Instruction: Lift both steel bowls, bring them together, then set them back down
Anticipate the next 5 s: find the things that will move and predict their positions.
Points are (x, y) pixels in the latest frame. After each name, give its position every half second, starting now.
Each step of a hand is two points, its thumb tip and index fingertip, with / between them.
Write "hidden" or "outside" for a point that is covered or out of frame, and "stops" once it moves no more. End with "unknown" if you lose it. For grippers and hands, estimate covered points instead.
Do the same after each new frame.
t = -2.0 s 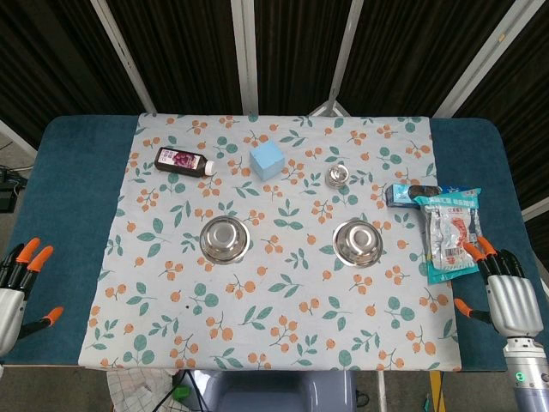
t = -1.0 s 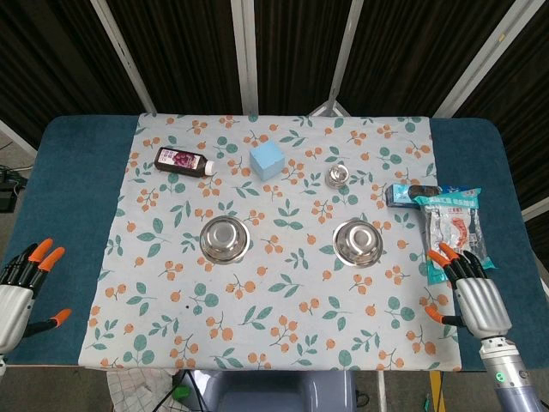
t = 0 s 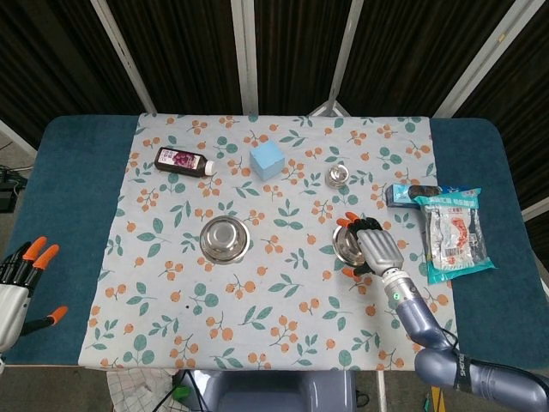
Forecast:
steel bowl: (358, 243) (358, 243) (356, 245) (353, 246) (349, 243) (356, 235) (366, 230) (376, 226) (380, 225) (385, 224) (387, 220)
left robot hand: (67, 308)/(57, 246) (65, 307)/(56, 246) (69, 307)/(60, 246) (73, 305)/(67, 246) (112, 296)/(116, 240) (164, 283)/(180, 229) (211, 273)/(233, 225) (222, 267)/(245, 222) (219, 265)/(241, 222) (221, 265)/(240, 226) (229, 259)/(244, 218)
right robot hand: (343, 270)/(338, 221) (346, 263)/(343, 217) (351, 264)/(348, 218) (349, 265)/(347, 221) (347, 262)/(343, 218) (353, 256)/(350, 209) (363, 252)/(361, 203) (372, 248)/(371, 199) (376, 247)/(375, 198) (381, 247)/(382, 198) (381, 243)/(384, 194)

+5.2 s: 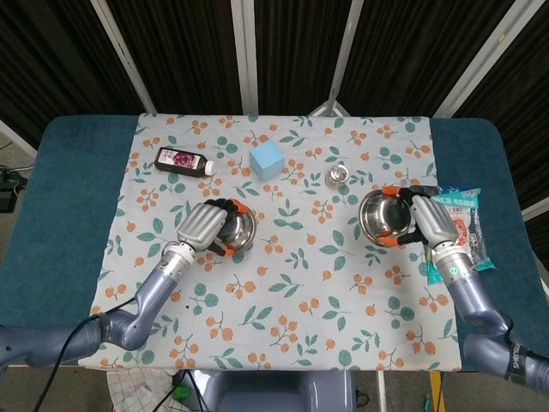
steel bowl: (232, 227) (226, 207) (230, 210) (246, 220) (258, 227) (260, 231) (261, 234) (258, 234) (240, 226) (212, 218) (190, 230)
steel bowl: (385, 217) (353, 209) (325, 209) (301, 218) (283, 228) (282, 228) (283, 230) (284, 234) (303, 229) (330, 222) (345, 224)
left robot hand: (232, 252)/(246, 209) (231, 233)/(232, 183) (234, 236)/(231, 183) (250, 248)/(248, 195) (261, 255)/(260, 202) (263, 260)/(262, 206) (265, 264)/(264, 210) (262, 264)/(261, 211) (243, 254)/(246, 205) (215, 244)/(223, 198) (194, 252)/(201, 209)
right robot hand: (378, 239)/(383, 191) (349, 228)/(352, 182) (325, 226)/(322, 181) (303, 236)/(296, 190) (285, 249)/(277, 202) (282, 249)/(275, 202) (283, 251)/(276, 204) (284, 254)/(277, 207) (304, 250)/(296, 204) (331, 244)/(321, 199) (346, 245)/(332, 202)

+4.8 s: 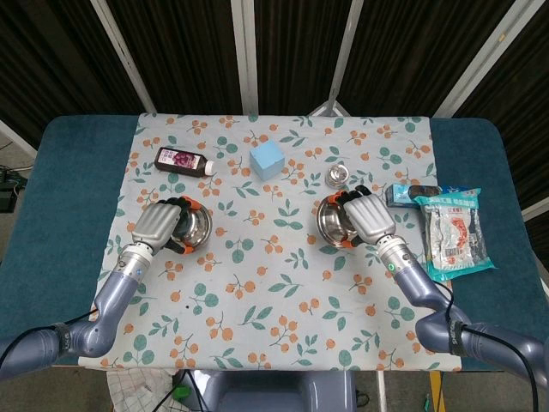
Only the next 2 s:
steel bowl: (188, 226) (194, 235) (200, 238) stops
steel bowl: (341, 221) (350, 227) (349, 233) stops
left robot hand: (192, 250)/(199, 206) (197, 256)/(205, 215) (208, 261)/(220, 208) (178, 249)/(190, 191) (96, 248)/(101, 185)
right robot hand: (342, 243)/(329, 200) (353, 247)/(336, 205) (350, 255)/(334, 205) (366, 234)/(362, 175) (417, 227)/(427, 167)

